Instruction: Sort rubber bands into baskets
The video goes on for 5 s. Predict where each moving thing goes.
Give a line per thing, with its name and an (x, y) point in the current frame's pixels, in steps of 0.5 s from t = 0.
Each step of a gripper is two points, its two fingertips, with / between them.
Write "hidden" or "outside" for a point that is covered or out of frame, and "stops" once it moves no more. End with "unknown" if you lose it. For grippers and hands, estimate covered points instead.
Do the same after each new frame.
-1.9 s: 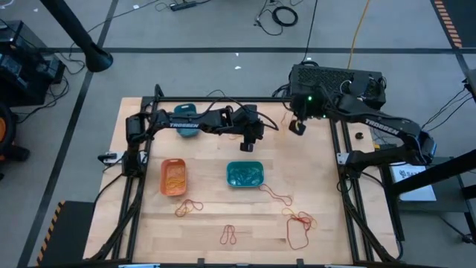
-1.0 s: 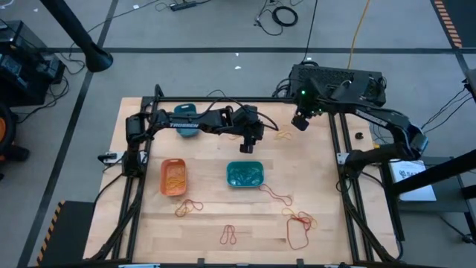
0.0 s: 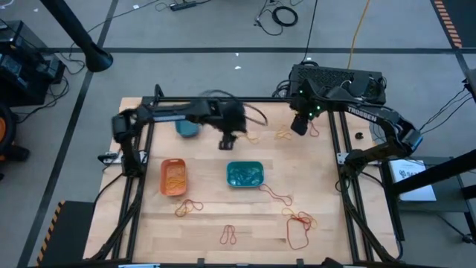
yellow rubber band: (283, 133) (283, 133) (275, 135) (267, 137) (258, 139) (258, 141) (253, 142) (227, 144) hidden hidden hidden
robot's left gripper: (238, 126)/(237, 137) (231, 132)/(230, 143) (233, 140)/(231, 151) (239, 142)/(237, 153) (257, 136)/(258, 147) (262, 135)/(262, 144) (262, 139)/(262, 139) (231, 138)/(231, 138) (192, 156)/(192, 156) (175, 169)/(175, 169) (175, 171)/(176, 173)
robot's right gripper: (294, 123)/(298, 116) (285, 136)/(286, 129) (279, 140)/(279, 133) (273, 123)/(273, 123) (260, 136)/(260, 136) (258, 141)/(258, 141) (258, 139)/(257, 138) (265, 140)/(264, 132) (261, 155)/(260, 146) (259, 167)/(258, 158) (261, 175)/(259, 166)

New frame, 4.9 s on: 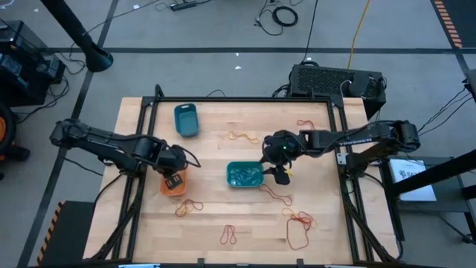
yellow rubber band: (244, 138) (244, 138) (244, 138) (244, 138) (244, 138) (244, 138) (243, 139) (235, 142) (206, 149) (177, 156) (173, 166)
robot's left gripper: (175, 171)/(176, 172) (171, 174)/(173, 177) (182, 167)/(183, 171) (227, 139)/(227, 143) (232, 133)/(231, 136) (234, 135)/(233, 138) (229, 140)/(229, 142) (227, 147)/(227, 147) (206, 146)/(206, 146) (170, 154)/(170, 154) (166, 165)/(166, 165)
robot's right gripper: (260, 173)/(258, 164) (264, 180)/(261, 170) (262, 176)/(259, 167) (265, 176)/(262, 167) (271, 173)/(269, 164) (271, 169)/(269, 160) (272, 170)/(270, 161) (269, 169)/(269, 161) (269, 175)/(268, 166) (267, 176)/(265, 167) (266, 175)/(264, 167)

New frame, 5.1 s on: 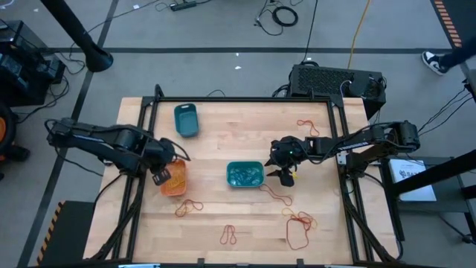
yellow rubber band: (174, 168) (178, 172) (178, 175) (178, 176) (177, 178) stops
yellow rubber band: (300, 218) (300, 218) (300, 218) (300, 218) (300, 218) (300, 218) (300, 218) (300, 218) (300, 218) hidden (277, 211)
robot's left gripper: (164, 168)/(164, 168) (173, 175)/(173, 175) (173, 180)/(173, 180) (173, 181)/(173, 181) (174, 176)/(176, 181) (217, 168)/(216, 175) (244, 180)/(242, 186) (243, 188)/(240, 194) (244, 184)/(241, 190) (243, 189)/(240, 195) (249, 197)/(246, 203)
robot's right gripper: (266, 175)/(264, 167) (266, 175)/(264, 166) (266, 175)/(264, 166) (266, 175)/(264, 167) (267, 176)/(265, 167) (269, 186)/(268, 178) (285, 210)/(286, 203) (288, 213)/(292, 207) (288, 219)/(290, 216) (279, 210)/(279, 210) (272, 198)/(272, 198)

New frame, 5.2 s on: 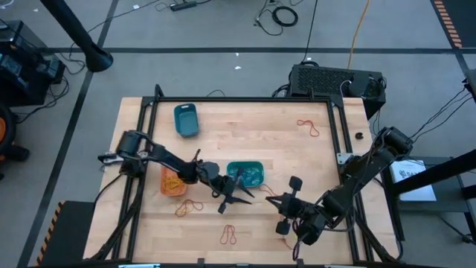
yellow rubber band: (277, 211) hidden hidden hidden (245, 199) (204, 189) (181, 183) stops
robot's left gripper: (254, 199)/(251, 205) (262, 198)/(259, 205) (261, 202)/(259, 206) (260, 203)/(260, 203) (254, 200)/(254, 200) (204, 179)/(204, 179) (172, 173)/(172, 173) (183, 178)/(183, 179) (169, 177)/(170, 178) (172, 177)/(172, 177) (168, 177)/(169, 181)
robot's right gripper: (268, 198)/(268, 198) (257, 199)/(257, 199) (253, 196)/(253, 196) (253, 196)/(253, 196) (256, 199)/(257, 191) (255, 196)/(256, 187) stops

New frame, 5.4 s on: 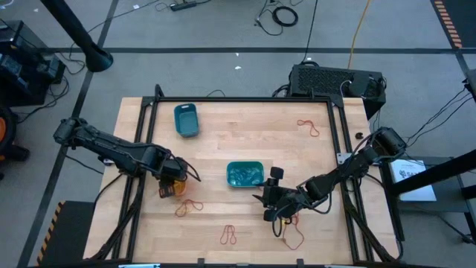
robot's left gripper: (170, 177)/(171, 183) (175, 176)/(176, 182) (199, 206)/(197, 213) (195, 217)/(194, 224) (190, 210)/(188, 216) (190, 209)/(189, 215) (187, 211)/(187, 212) (192, 213)/(192, 213) (181, 197)/(181, 197) (169, 167)/(169, 167) (171, 170)/(171, 170)

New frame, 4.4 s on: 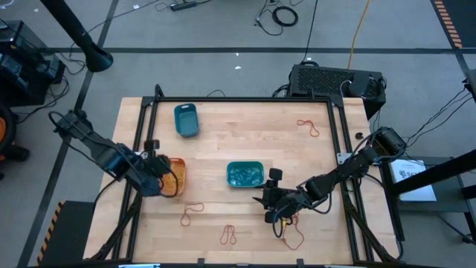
red rubber band: (228, 234) (228, 234) (228, 234) (228, 234) (228, 234) (228, 234) (228, 234) (228, 234) (229, 233) (216, 191) hidden
robot's left gripper: (170, 169)/(170, 169) (170, 167)/(170, 167) (170, 167)/(170, 168) (171, 163)/(171, 167) (197, 194)/(196, 198) (215, 212)/(214, 215) (234, 227)/(229, 235) (235, 225)/(230, 234) (232, 226)/(232, 226) (221, 187)/(221, 187) (194, 121)/(194, 121)
robot's right gripper: (253, 197)/(254, 188) (253, 197)/(254, 188) (253, 197)/(254, 188) (253, 197)/(254, 188) (253, 197)/(254, 188) (253, 197)/(254, 188) (253, 200)/(254, 191) (254, 202)/(255, 194) (256, 211)/(257, 202) (257, 210)/(257, 201) (270, 205)/(270, 197)

